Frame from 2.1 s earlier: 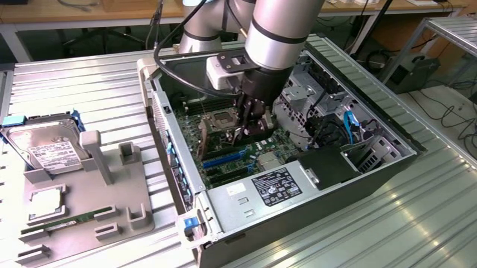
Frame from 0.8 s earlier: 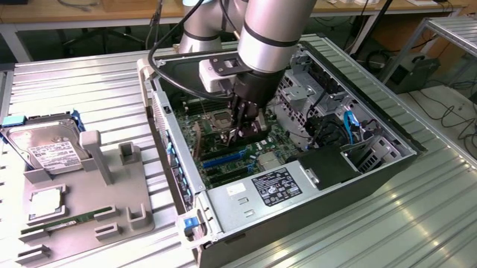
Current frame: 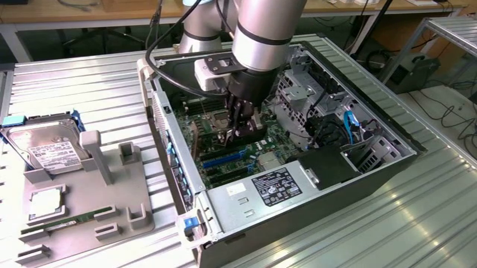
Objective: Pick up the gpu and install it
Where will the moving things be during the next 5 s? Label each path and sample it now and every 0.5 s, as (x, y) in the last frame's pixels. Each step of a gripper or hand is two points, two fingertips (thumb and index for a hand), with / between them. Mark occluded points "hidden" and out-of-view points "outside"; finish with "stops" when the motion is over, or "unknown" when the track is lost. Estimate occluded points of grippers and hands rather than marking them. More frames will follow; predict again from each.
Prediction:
black graphics card: (230, 140) (229, 142) (228, 143) (227, 144) (225, 146) (224, 147) (224, 149) stops
human hand: outside outside outside outside outside outside (461, 188)/(474, 149) (466, 189)/(475, 160) (469, 191)/(473, 176) (468, 192)/(474, 178) outside
gripper: (233, 132)/(236, 138) (231, 133)/(235, 139) (229, 135)/(233, 141) (229, 137)/(232, 143) (227, 139)/(230, 145) (225, 140)/(228, 146) (225, 141)/(228, 147) (224, 142)/(227, 148) stops

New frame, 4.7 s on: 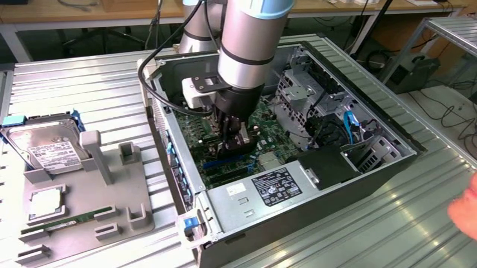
gripper: (224, 145)/(227, 151) (224, 146)/(227, 152) (224, 146)/(227, 152) (224, 147)/(227, 153) (224, 147)/(227, 153) (223, 145)/(227, 154) (223, 144)/(228, 153) (224, 139)/(228, 148) (224, 134)/(229, 144) (229, 136)/(231, 139) (234, 136)/(234, 136)

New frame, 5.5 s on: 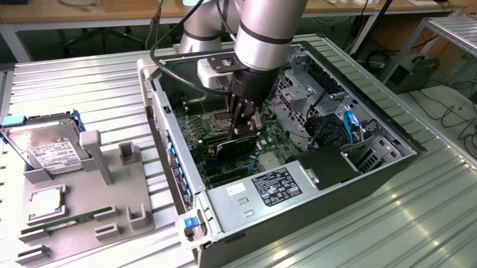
gripper: (234, 136)/(234, 136) (234, 136)/(234, 137) (232, 138)/(232, 138) (224, 140)/(224, 140) (222, 140)/(222, 140) (220, 142)/(220, 142) stops

